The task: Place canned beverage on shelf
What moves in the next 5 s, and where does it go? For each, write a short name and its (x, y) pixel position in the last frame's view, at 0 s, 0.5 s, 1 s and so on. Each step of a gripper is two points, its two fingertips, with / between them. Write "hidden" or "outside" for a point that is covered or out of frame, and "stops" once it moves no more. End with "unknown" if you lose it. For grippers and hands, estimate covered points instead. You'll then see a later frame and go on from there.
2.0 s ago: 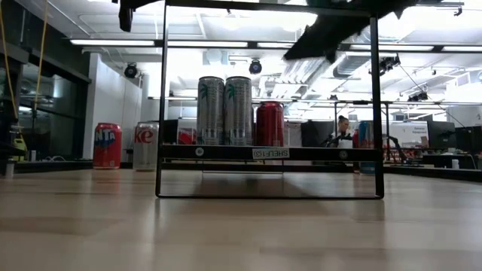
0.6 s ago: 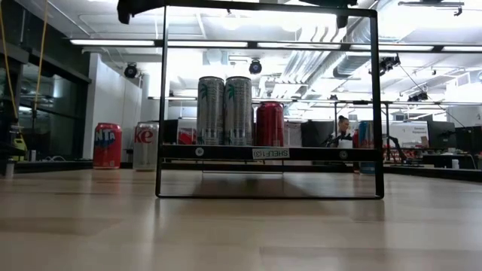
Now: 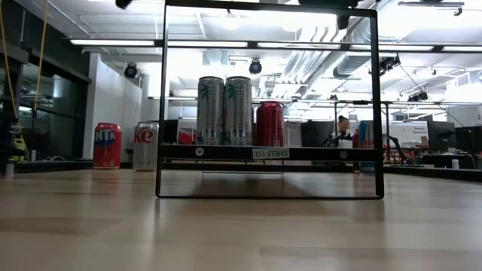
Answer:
silver Celsius Peach Vibe can: hidden hidden hidden hidden hidden hidden hidden hidden (141, 29) (208, 54) (215, 98)
robot's left gripper: outside outside outside outside outside outside outside outside outside (201, 37)/(201, 28) (212, 74)/(212, 67)
robot's right gripper: (298, 0)/(298, 0) (302, 23)/(302, 23) (305, 31)/(305, 31) (305, 31)/(305, 31) (305, 31)/(305, 31) (306, 32)/(306, 32) (306, 32)/(306, 32) (306, 32)/(306, 32) (302, 23)/(302, 23) stops

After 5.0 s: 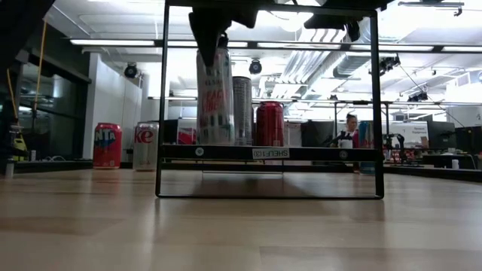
silver Celsius Peach Vibe can: (215, 98) (217, 102) (218, 102) (218, 102) (218, 102) (219, 103) (221, 103) (223, 104) (224, 105) (225, 105) (236, 105)
robot's left gripper: (212, 74)/(212, 67) (216, 76)/(215, 69) (217, 77)/(215, 68) (216, 35)/(217, 16) outside outside outside outside outside stops
robot's right gripper: (303, 25)/(303, 25) (304, 26)/(304, 26) (304, 26)/(304, 26) (301, 16)/(301, 16) outside/(268, 17) (244, 20)/(237, 43) (239, 41)/(220, 52) (229, 60)/(209, 64) (229, 64)/(211, 66) (232, 77)/(216, 81) (230, 76)/(227, 84)

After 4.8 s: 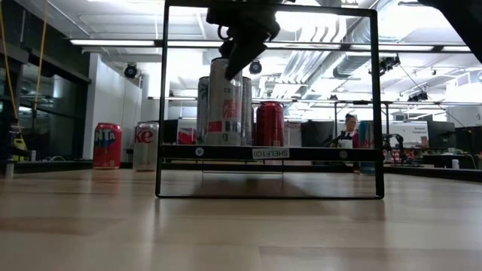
silver Celsius Peach Vibe can: (225, 105) (253, 105) (284, 100) (283, 106) (281, 110) (276, 109) (274, 108) stops
robot's right gripper: (226, 78)/(219, 84) (242, 75)/(247, 85) (272, 74)/(280, 77) (285, 76)/(300, 85) (275, 85)/(292, 94) (269, 81)/(286, 93) (269, 81)/(287, 93) (265, 74)/(281, 90) (264, 75)/(281, 90) (261, 72)/(282, 92) (261, 50)/(277, 71)

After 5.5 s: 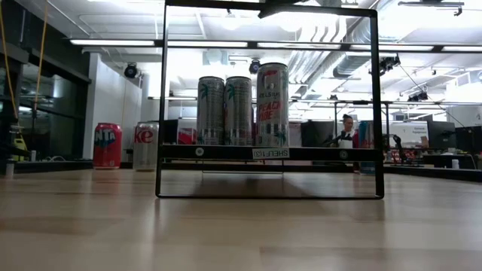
robot's right gripper: (282, 6)/(259, 19) outside/(259, 20) (293, 42)/(264, 54) (286, 79)/(256, 82) (281, 81)/(261, 83) (281, 89)/(277, 92) (270, 90)/(271, 94) (267, 89)/(268, 93) (269, 89)/(269, 93) (266, 89)/(269, 93) (265, 88)/(274, 95)

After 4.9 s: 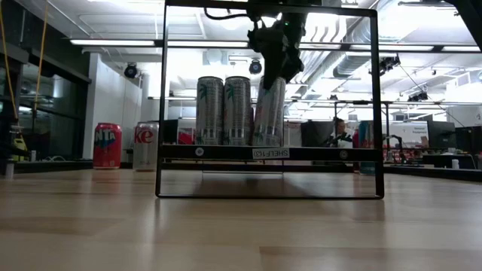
robot's right gripper: (266, 88)/(274, 95) (263, 87)/(275, 95) (264, 88)/(275, 95) (255, 85)/(270, 94) (254, 54)/(265, 64) (289, 21)/(294, 34) outside/(320, 21) (316, 15)/(329, 37) (356, 107)/(381, 106) (357, 129)/(382, 126) (364, 144)/(390, 143)

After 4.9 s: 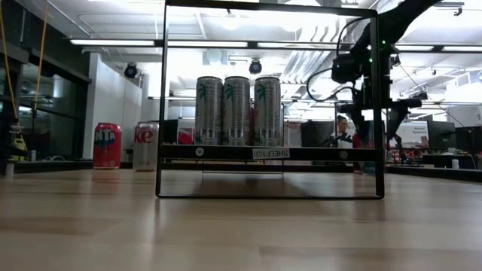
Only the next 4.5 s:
blue and silver Red Bull can: (372, 148) (375, 148) (369, 113) (340, 49) (300, 50) (258, 99) (251, 106) (247, 106) stops
robot's right gripper: (362, 142)/(389, 141) (359, 140)/(384, 139) (361, 124)/(377, 125) (339, 3)/(343, 21) (289, 33)/(281, 46) (257, 84)/(249, 90) (249, 92)/(241, 98) (247, 90)/(239, 97) (252, 85)/(240, 98) (255, 45)/(245, 55)

